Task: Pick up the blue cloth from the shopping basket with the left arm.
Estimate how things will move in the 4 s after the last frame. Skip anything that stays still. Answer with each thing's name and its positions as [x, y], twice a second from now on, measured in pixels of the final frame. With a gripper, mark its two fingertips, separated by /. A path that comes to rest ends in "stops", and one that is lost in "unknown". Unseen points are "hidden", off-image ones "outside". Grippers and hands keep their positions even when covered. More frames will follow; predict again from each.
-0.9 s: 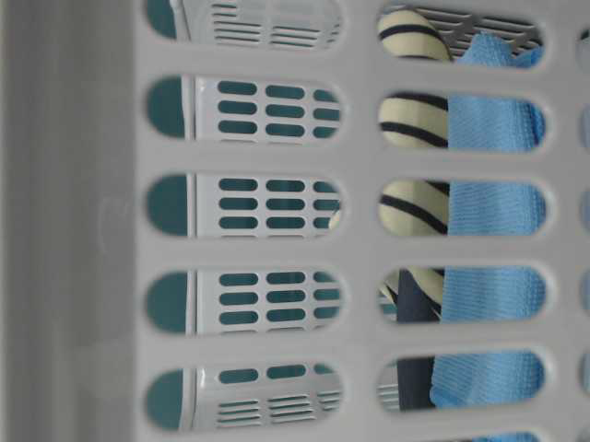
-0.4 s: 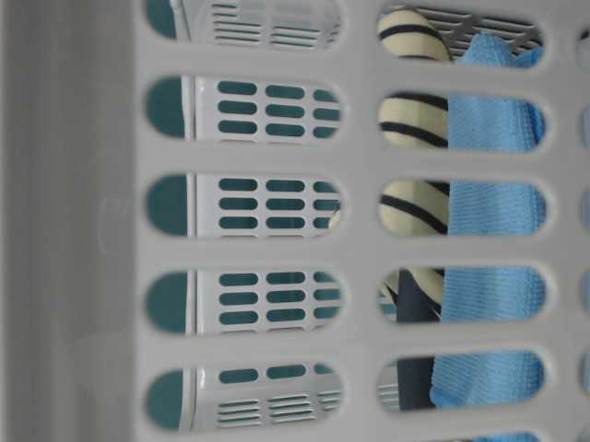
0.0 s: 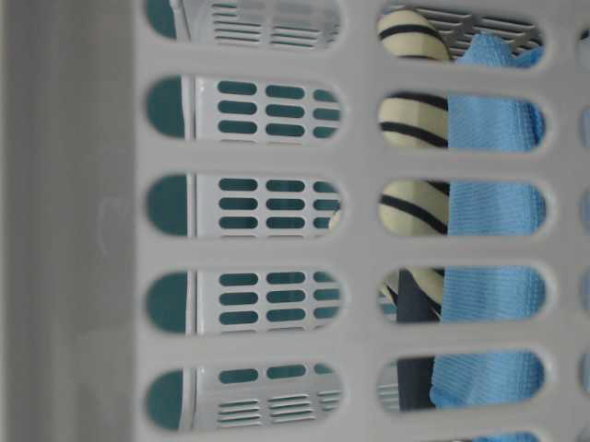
blue cloth: [505, 244] [505, 244] [505, 244] [509, 249] [426, 252] [115, 253] hidden hidden hidden
gripper: outside outside [364, 256]/[355, 281] [559, 262]/[549, 290] [551, 256]/[544, 269] outside outside outside outside

